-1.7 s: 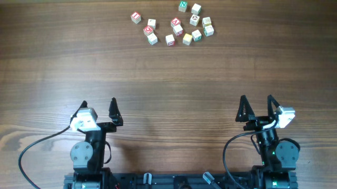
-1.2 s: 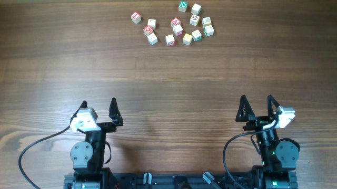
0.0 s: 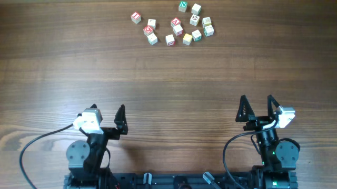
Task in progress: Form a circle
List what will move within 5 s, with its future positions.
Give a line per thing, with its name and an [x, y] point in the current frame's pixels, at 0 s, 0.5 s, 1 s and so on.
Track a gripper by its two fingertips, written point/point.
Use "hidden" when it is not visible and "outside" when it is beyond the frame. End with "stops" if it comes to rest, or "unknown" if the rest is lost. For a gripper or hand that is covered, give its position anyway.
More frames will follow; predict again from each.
left gripper: [94, 104]/[123, 104] [121, 99]/[134, 101] [122, 64]/[132, 71] [125, 37]/[136, 45] [138, 29]/[150, 33] [142, 29]/[156, 31] [143, 30]/[154, 32] [140, 24]/[149, 25] [146, 37]/[156, 41] [166, 68]/[175, 72] [166, 71]/[175, 75]

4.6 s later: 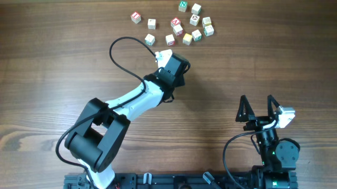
left gripper: [170, 74]/[179, 78] [165, 70]/[174, 74] [165, 70]/[174, 74] [164, 69]/[175, 74] [163, 69]/[176, 75] [162, 69]/[177, 75] [161, 69]/[178, 76] [148, 84]/[166, 92] [133, 103]/[151, 113] [124, 115]/[142, 125] [124, 115]/[142, 125]
right gripper: [243, 95]/[270, 95] [243, 95]/[270, 95] [243, 95]/[270, 95] [243, 95]/[270, 95] [243, 95]/[270, 95] [243, 95]/[270, 95] [243, 95]/[270, 95] [242, 96]/[265, 96] [239, 97]/[258, 97] [234, 98]/[246, 98] [228, 82]/[243, 81]

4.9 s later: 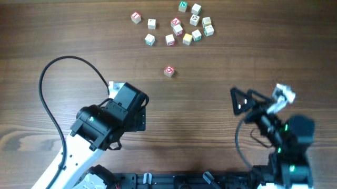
white block with red side: [178, 30] [178, 30] [178, 30] hidden hidden hidden hidden hidden hidden hidden [200, 51]
right gripper: [233, 89]/[249, 91] [209, 52]/[219, 42] [187, 26]/[199, 20] [172, 30]/[186, 27] [170, 30]/[184, 27] [171, 31]/[184, 28] [171, 31]/[184, 28] [172, 30]/[184, 27] [173, 31]/[183, 28] [182, 24]/[191, 21] [192, 36]/[201, 34]

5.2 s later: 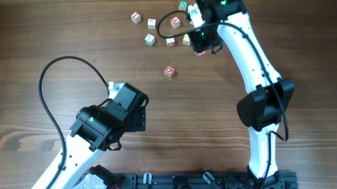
white block with red side: [200, 51] [208, 68] hidden [186, 71] [185, 72] [183, 72] [182, 72] hidden hidden hidden [182, 73]
right gripper: [195, 51]/[205, 49] [202, 68]/[212, 65] [206, 73]/[216, 70] [193, 78]/[201, 72] [184, 76]/[190, 69] [182, 76]/[188, 69] [180, 76]/[186, 69] [180, 77]/[186, 68] [180, 78]/[185, 67] [184, 78]/[189, 69] [193, 77]/[195, 71]

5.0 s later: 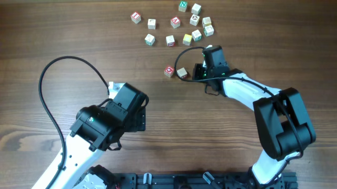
right gripper: [194, 77]/[196, 71] [192, 78]/[193, 76] [190, 78]/[192, 76] [188, 78]/[189, 75] [187, 77]/[188, 74] [186, 77]/[187, 74] stops

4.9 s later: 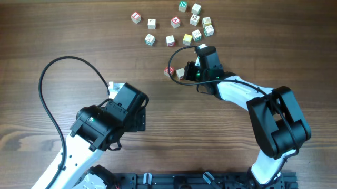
right gripper: [184, 77]/[185, 74] [184, 77]/[184, 74] [184, 77]/[184, 74] [184, 77]/[184, 74] [198, 80]/[199, 77] [182, 88]/[183, 85] [181, 87]/[182, 83] [180, 85]/[181, 82] stops

